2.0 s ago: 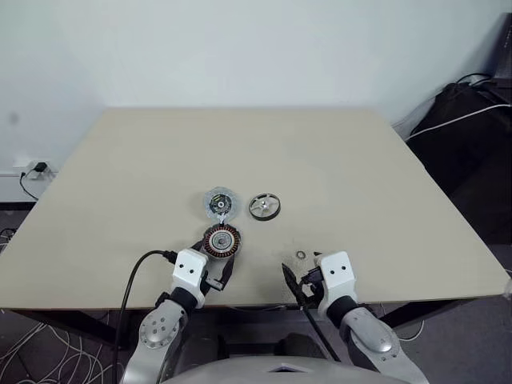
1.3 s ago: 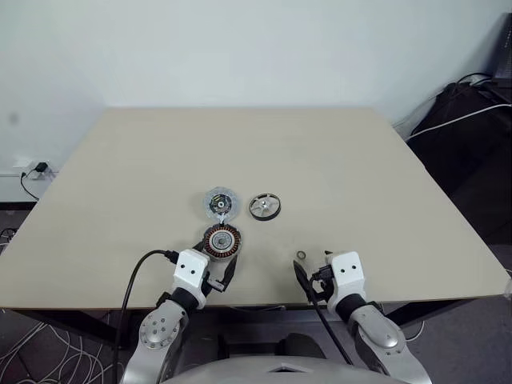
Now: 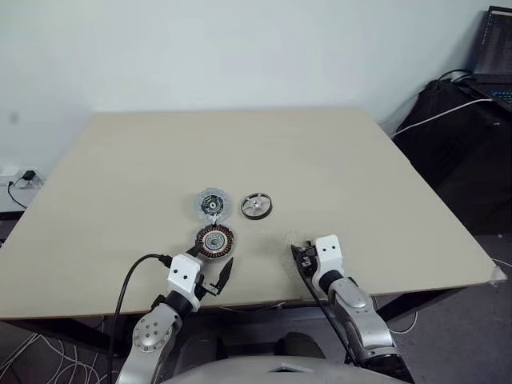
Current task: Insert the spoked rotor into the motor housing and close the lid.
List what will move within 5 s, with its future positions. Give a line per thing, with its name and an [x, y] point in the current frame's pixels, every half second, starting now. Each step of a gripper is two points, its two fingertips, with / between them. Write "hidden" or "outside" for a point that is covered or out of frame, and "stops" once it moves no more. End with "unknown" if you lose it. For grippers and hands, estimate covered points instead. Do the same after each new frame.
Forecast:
small metal ring: [297, 250] [297, 252] [258, 230] [219, 239] [214, 239] stops
left gripper: [202, 244]/[233, 257] [203, 244]/[235, 258] [197, 246]/[228, 260] [189, 258]/[218, 271] [189, 258]/[218, 272] [188, 258]/[218, 272] [188, 255]/[218, 270] [192, 254]/[222, 268] stops
right gripper: [291, 245]/[305, 246] [293, 252]/[302, 249] [255, 232]/[262, 226] [218, 242]/[223, 236] [212, 242]/[217, 236] [209, 242]/[214, 236] [208, 242]/[214, 236] [203, 229]/[214, 222] [214, 244]/[226, 226] stops

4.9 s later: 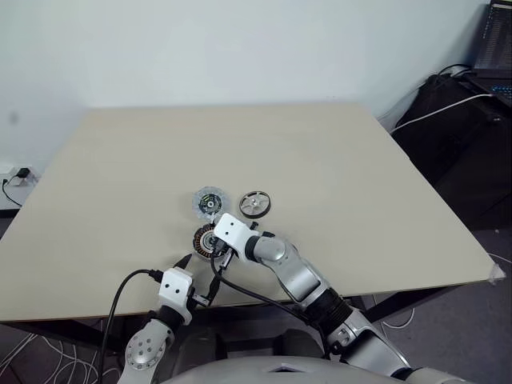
spoked rotor: [254, 204] [254, 204] [254, 204] [254, 204] [254, 204] [254, 204] [254, 204] [254, 204] [252, 202] [245, 209] [222, 229]
left gripper: [192, 254]/[222, 268] [192, 254]/[222, 268] [192, 254]/[222, 269] [192, 254]/[222, 269] [192, 251]/[222, 265] [195, 243]/[227, 257] [196, 241]/[229, 255] [196, 242]/[228, 256] stops
right gripper: [212, 246]/[224, 227] [212, 246]/[224, 228] [212, 246]/[224, 228] [214, 245]/[226, 227] [212, 223]/[219, 217] [250, 213]/[259, 210] [265, 208]/[272, 206] [255, 209]/[259, 205] [252, 212]/[256, 208] [251, 224]/[254, 220] [232, 243]/[235, 239]

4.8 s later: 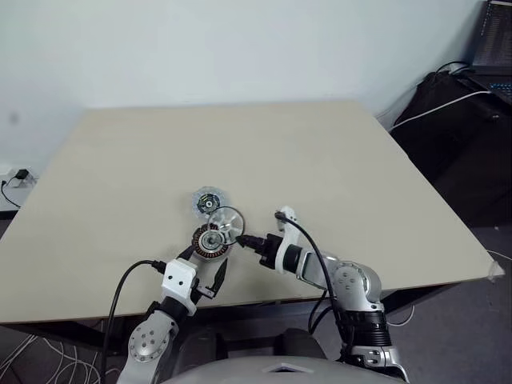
spoked rotor: [226, 226] [216, 234] [208, 241] [208, 240] [208, 237] [209, 237] stops
left gripper: [194, 244]/[228, 258] [193, 248]/[225, 262] [192, 252]/[223, 265] [193, 248]/[224, 262] [196, 245]/[227, 258] [195, 245]/[226, 258] [191, 245]/[222, 257] [186, 249]/[218, 260] [187, 250]/[219, 261] stops
right gripper: [236, 240]/[239, 236] [227, 248]/[230, 244] [220, 254]/[222, 250] [219, 253]/[222, 249] [219, 250]/[222, 246] [218, 247]/[221, 243] [218, 238]/[220, 234] [230, 232]/[233, 229] [223, 234]/[226, 230] [216, 237]/[220, 232] [215, 241]/[219, 233]

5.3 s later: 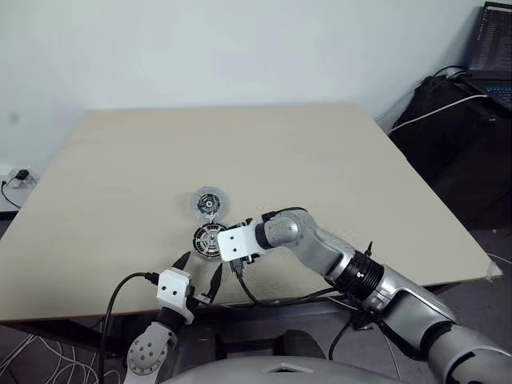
spoked rotor: [212, 239] [212, 239] [212, 239] [217, 231] [238, 232] [269, 226] [249, 253] [241, 253] [242, 255] [245, 252] [254, 245]
motor housing with copper coils: [212, 242] [212, 242] [212, 242] [217, 234] [235, 235] [266, 228] [249, 255] [241, 255] [242, 258] [245, 255] [253, 248]
round lid with circuit board: [210, 203] [210, 203] [210, 203] [233, 198] [247, 206] [268, 202] [261, 217] [246, 218] [238, 218] [245, 217] [262, 214]
left gripper: [190, 251]/[222, 262] [190, 254]/[222, 266] [190, 254]/[222, 265] [191, 256]/[222, 267] [194, 254]/[225, 266] [198, 251]/[229, 263] [199, 249]/[230, 262] [200, 244]/[232, 257] [201, 239]/[233, 254] [201, 238]/[235, 252] [202, 236]/[235, 249]
right gripper: [220, 244]/[223, 233] [218, 243]/[223, 234] [221, 246]/[226, 234] [229, 242]/[234, 227] [243, 244]/[245, 226] [272, 240]/[273, 224] [260, 265]/[261, 246] [253, 263]/[255, 247] [255, 264]/[258, 249] [256, 261]/[260, 247] [263, 255]/[265, 239]

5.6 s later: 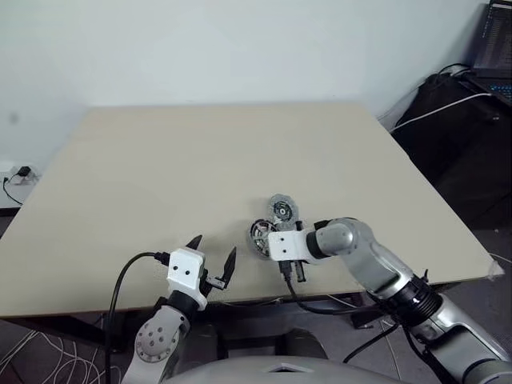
spoked rotor: [265, 237] [265, 235] [260, 236] [257, 237] [258, 237] [258, 237] [257, 237] [258, 236] [262, 233] [272, 236] [290, 244]
motor housing with copper coils: [263, 239] [264, 238] [259, 238] [257, 238] [258, 238] [258, 238] [257, 238] [257, 238] [260, 235] [271, 239] [288, 246]
round lid with circuit board: [283, 210] [283, 210] [281, 208] [278, 211] [278, 210] [278, 210] [278, 210] [279, 212] [286, 216] [297, 220] [319, 236]
left gripper: [202, 234]/[236, 246] [201, 240]/[234, 251] [199, 247]/[231, 259] [198, 252]/[229, 264] [197, 253]/[228, 264] [196, 252]/[227, 263] [195, 252]/[226, 262] [195, 252]/[226, 262] [196, 247]/[229, 257] [199, 239]/[233, 249] [202, 236]/[235, 247]
right gripper: [270, 247]/[272, 230] [271, 245]/[274, 228] [268, 244]/[273, 229] [263, 245]/[269, 228] [269, 237]/[275, 225] [269, 231]/[274, 223] [267, 235]/[272, 226] [270, 242]/[276, 232] [275, 246]/[281, 234] [284, 250]/[291, 237] [299, 256]/[305, 241]

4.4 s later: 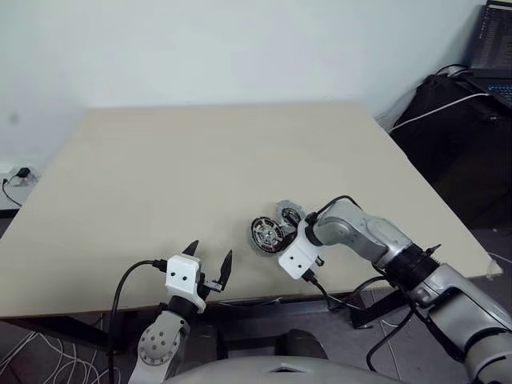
spoked rotor: [267, 234] [293, 245] [278, 241] [266, 239] [263, 241] stops
motor housing with copper coils: [266, 237] [291, 247] [277, 243] [266, 242] [263, 243] stops
round lid with circuit board: [291, 217] [319, 233] [319, 247] [310, 249] [305, 242] [304, 242] [304, 241] [303, 240] [300, 238] [288, 236] [271, 233]
left gripper: [198, 240]/[232, 250] [202, 234]/[236, 245] [200, 243]/[233, 254] [198, 250]/[230, 259] [197, 254]/[227, 264] [202, 249]/[232, 263] [208, 245]/[237, 263] [217, 246]/[236, 259] [230, 250]/[234, 252] [227, 249]/[231, 251] [224, 247]/[228, 250]
right gripper: [279, 248]/[286, 235] [303, 257]/[310, 242] [283, 252]/[286, 235] [271, 250]/[274, 233] [270, 250]/[274, 238] [283, 247]/[291, 236] [297, 245]/[308, 235] [309, 256]/[321, 246] [310, 258]/[320, 250] [291, 242]/[297, 236] [270, 225]/[273, 219]

